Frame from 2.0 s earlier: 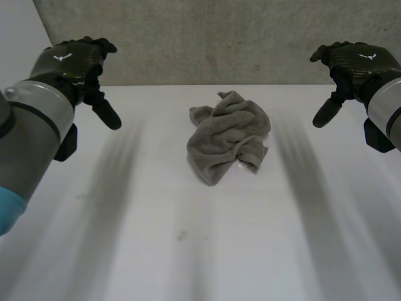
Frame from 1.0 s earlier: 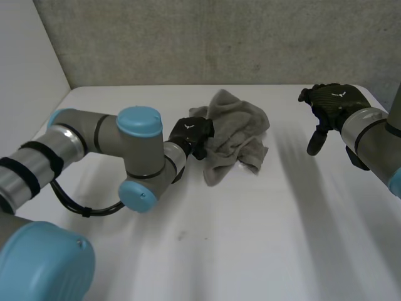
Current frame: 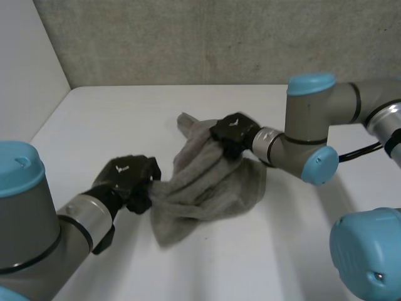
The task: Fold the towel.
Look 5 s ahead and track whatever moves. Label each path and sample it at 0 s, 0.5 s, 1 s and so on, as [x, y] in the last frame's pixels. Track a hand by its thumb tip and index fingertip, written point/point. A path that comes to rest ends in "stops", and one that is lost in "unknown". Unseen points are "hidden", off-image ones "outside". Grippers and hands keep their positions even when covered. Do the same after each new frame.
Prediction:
gray towel: [208, 179] [225, 196] [235, 206] [234, 205] [233, 205] [232, 205] [211, 133] [203, 128] [207, 159] [206, 157] [201, 132]
left robot hand: [148, 202]/[157, 180] [138, 193]/[150, 169] [130, 198]/[145, 164] [122, 201]/[138, 150] [117, 187]/[132, 135] [125, 191]/[136, 158] [113, 115]/[121, 93] [119, 124]/[127, 105] [129, 174]/[137, 153] [121, 177]/[131, 151] [93, 128]/[104, 96]
right robot hand: [229, 157]/[214, 135] [258, 187]/[233, 152] [277, 205]/[250, 163] [288, 197]/[266, 160] [298, 188]/[278, 157] [294, 193]/[278, 169] [297, 108]/[286, 85] [286, 110]/[274, 90] [283, 155]/[268, 136] [297, 152]/[279, 129] [324, 102]/[305, 76]

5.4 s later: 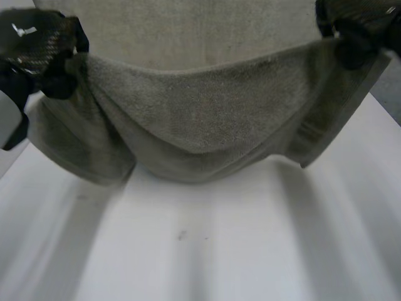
gray towel: [197, 113] [216, 171] [191, 22] [197, 149] [207, 157] [208, 159] [208, 160] [208, 159] [208, 159] [213, 186] [219, 174]
left robot hand: [70, 90]/[83, 52] [99, 119]/[114, 97] [78, 19]/[81, 0] [123, 182]/[132, 161] [122, 194]/[133, 164] [117, 209]/[134, 173] [113, 203]/[127, 176] [118, 190]/[128, 175] [112, 192]/[125, 173] [61, 234]/[88, 190] [96, 179]/[113, 151]
right robot hand: [346, 61]/[326, 34] [299, 102]/[282, 83] [305, 18]/[298, 0] [296, 179]/[279, 159] [329, 181]/[317, 162] [340, 174]/[330, 157] [336, 179]/[326, 162] [335, 181]/[324, 163] [338, 178]/[326, 161] [367, 221]/[343, 199] [337, 170]/[320, 152]

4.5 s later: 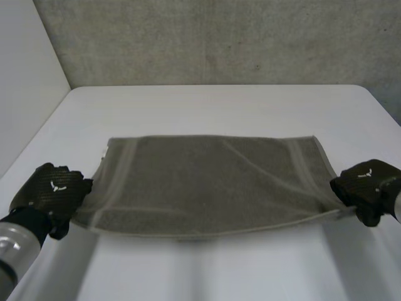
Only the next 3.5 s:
gray towel: [213, 186] [219, 174] [221, 168] [219, 169] [225, 169] [238, 170] [230, 176] [208, 179]
left robot hand: [61, 234]/[88, 190] [96, 179]/[113, 151] [122, 148]/[133, 121] [121, 162]/[135, 116] [111, 182]/[124, 125] [111, 188]/[121, 130] stops
right robot hand: [367, 221]/[343, 199] [337, 170]/[320, 152] [319, 134]/[307, 108] [327, 150]/[311, 110] [348, 184]/[332, 150] [333, 161]/[319, 137] [266, 151]/[244, 117] [234, 183]/[207, 140]

